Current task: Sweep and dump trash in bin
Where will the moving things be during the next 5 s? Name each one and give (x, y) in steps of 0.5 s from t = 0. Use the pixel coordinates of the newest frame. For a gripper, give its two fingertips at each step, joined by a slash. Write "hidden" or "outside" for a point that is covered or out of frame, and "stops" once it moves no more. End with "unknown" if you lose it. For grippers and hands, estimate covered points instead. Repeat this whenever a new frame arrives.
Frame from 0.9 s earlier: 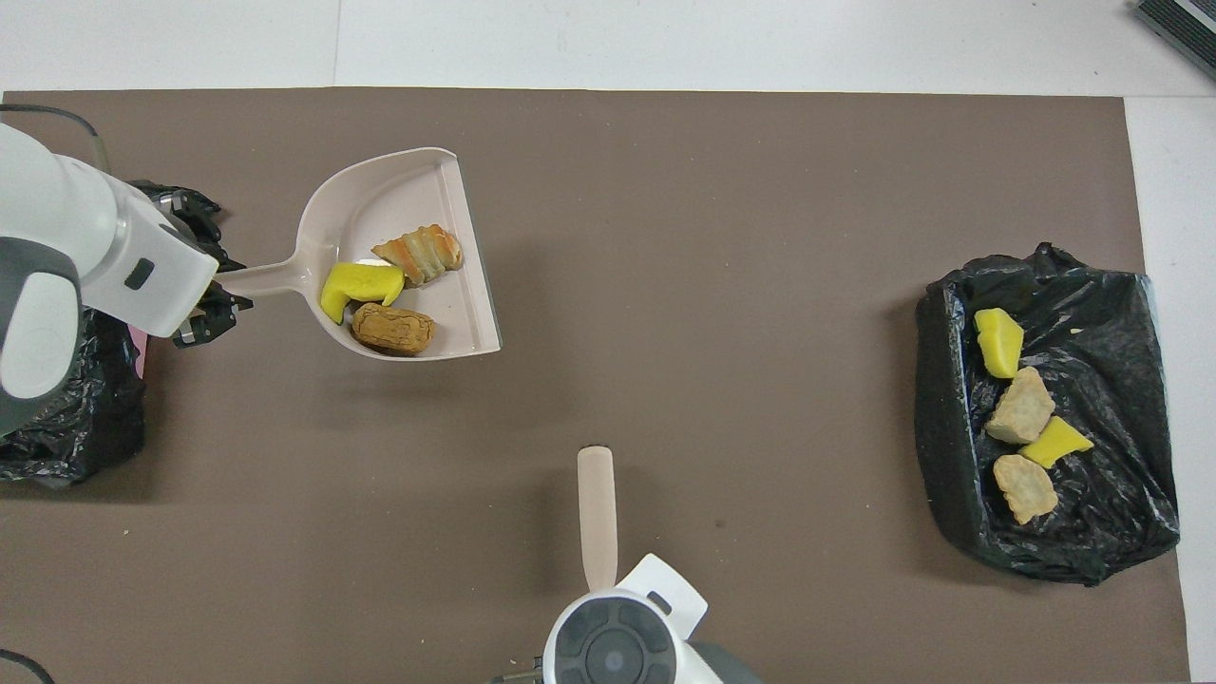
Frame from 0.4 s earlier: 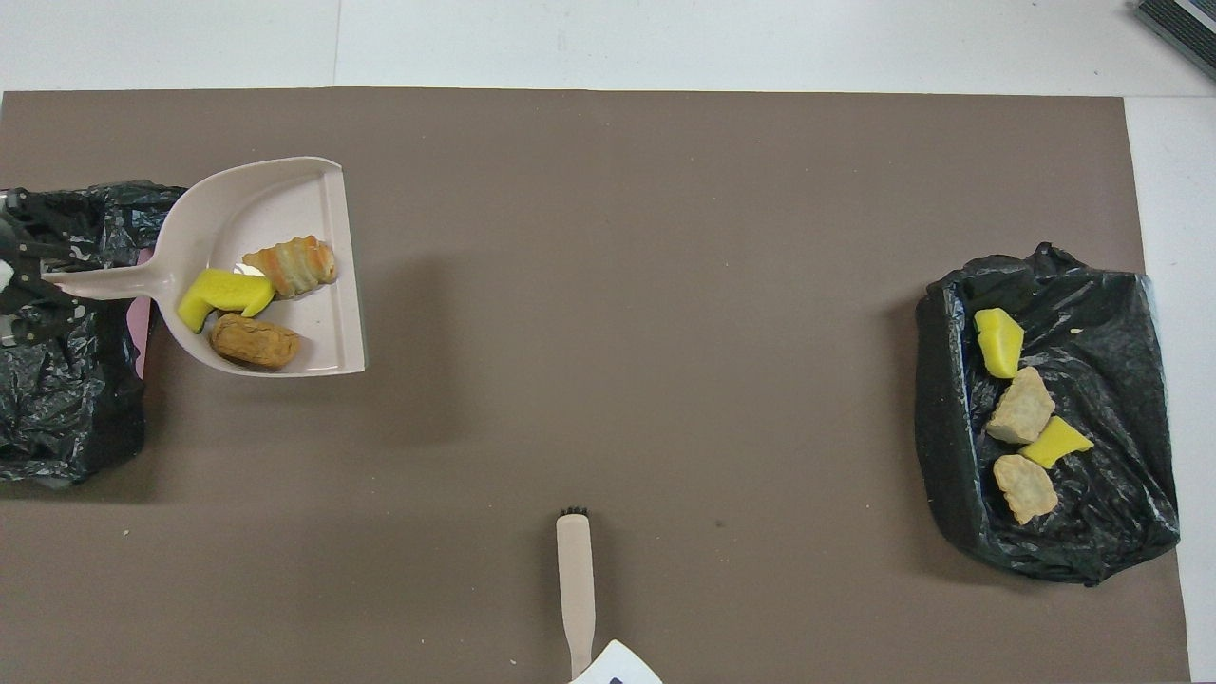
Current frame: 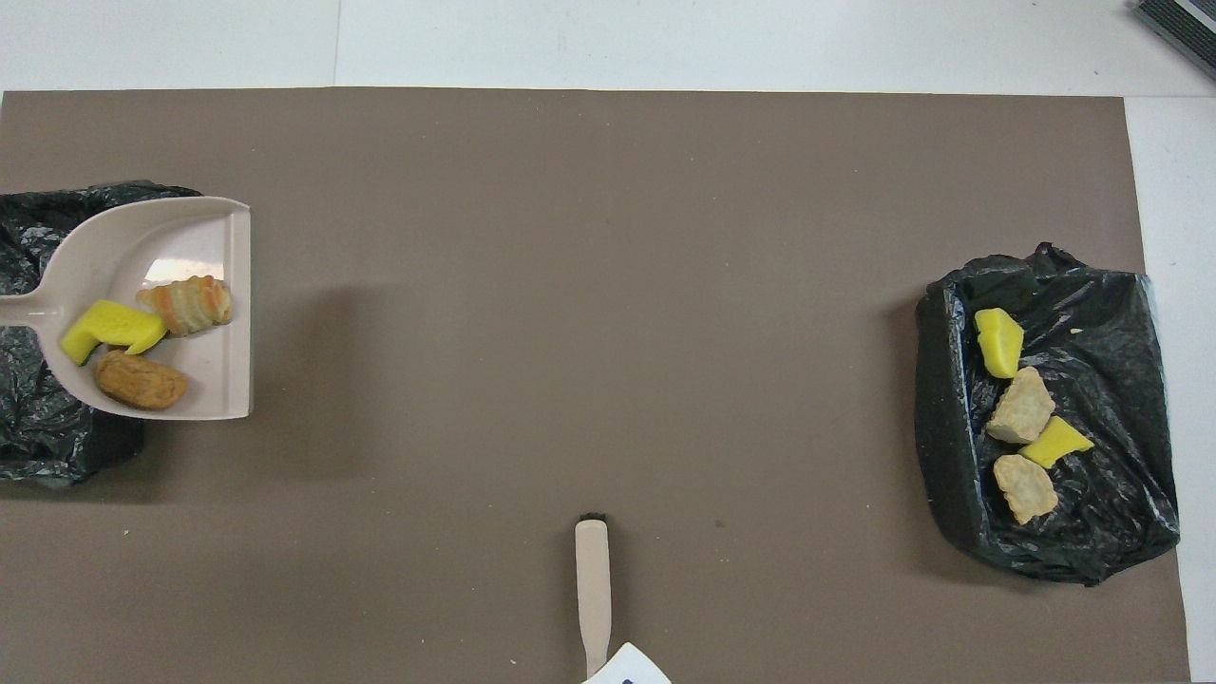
beige dustpan: (129, 308) (16, 344) (6, 325) (0, 313) hidden hidden (190, 296) (268, 294) (391, 284) (509, 285) (584, 311)
yellow sponge scrap: (110, 329) (1, 364) hidden hidden (2, 367) hidden hidden hidden hidden (0, 384) (0, 384)
striped pastry piece: (186, 304) (52, 336) (20, 347) (27, 334) (64, 303) (63, 302) hidden hidden (63, 302) stops
brown nugget: (141, 380) (14, 420) hidden hidden (46, 422) (46, 422) (46, 422) hidden hidden (46, 422) (46, 422)
robot's left gripper: outside outside outside outside outside outside outside (175, 387)/(145, 370) (350, 391)/(318, 383) (499, 381)/(470, 377) (605, 407)/(579, 405)
robot's right gripper: outside outside outside (680, 635)/(622, 635) (894, 494)/(794, 494) (1020, 393)/(911, 378) (1054, 374)/(941, 362) (1094, 370)/(981, 351) stops

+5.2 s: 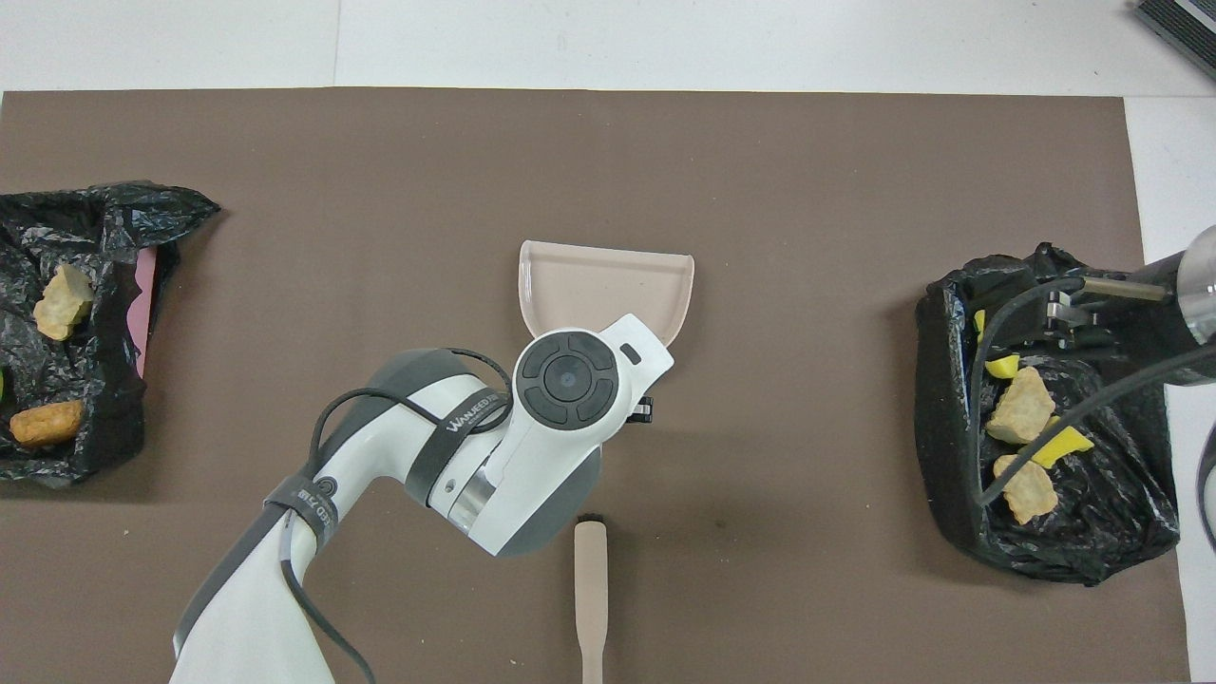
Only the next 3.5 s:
robot's left gripper: (608, 409)/(576, 407) (582, 354)/(505, 353) (450, 252)/(365, 268) (317, 248)/(227, 256) (185, 270)/(90, 267) (157, 312)/(56, 304) (115, 351)/(6, 338) (109, 352)/outside

